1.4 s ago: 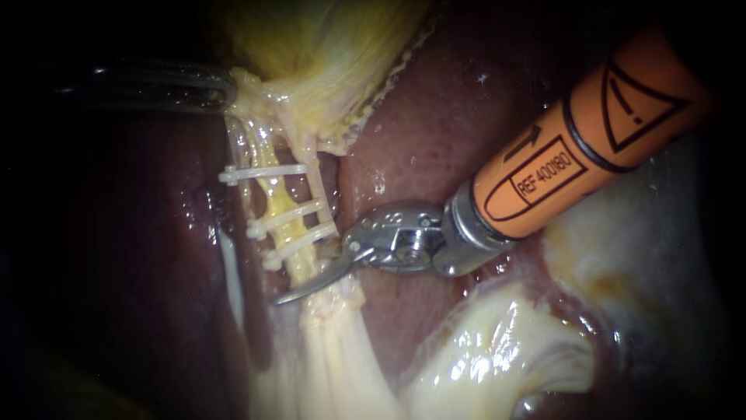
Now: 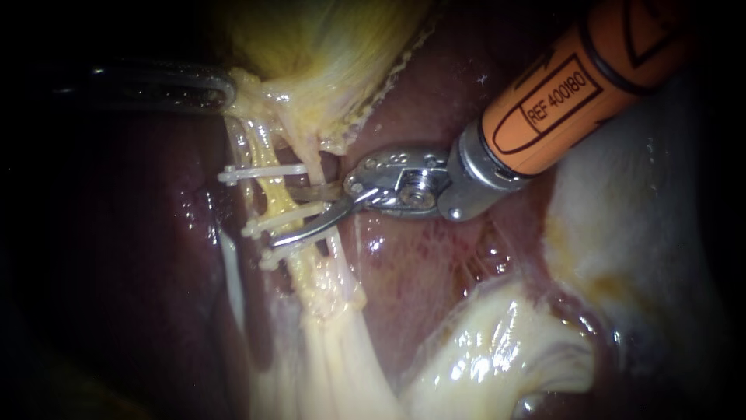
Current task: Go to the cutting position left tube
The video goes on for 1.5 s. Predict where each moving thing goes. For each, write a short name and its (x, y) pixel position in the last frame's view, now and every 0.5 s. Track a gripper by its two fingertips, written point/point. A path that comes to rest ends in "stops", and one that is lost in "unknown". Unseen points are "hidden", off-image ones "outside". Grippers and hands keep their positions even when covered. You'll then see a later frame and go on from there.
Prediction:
yellow tissue tube with white clips: (282, 215) (276, 216) (270, 217) (265, 218)
right gripper (curved scissors): (269, 244)/(273, 196) (244, 240)/(248, 190) (214, 237)/(216, 183) (189, 234)/(188, 177)

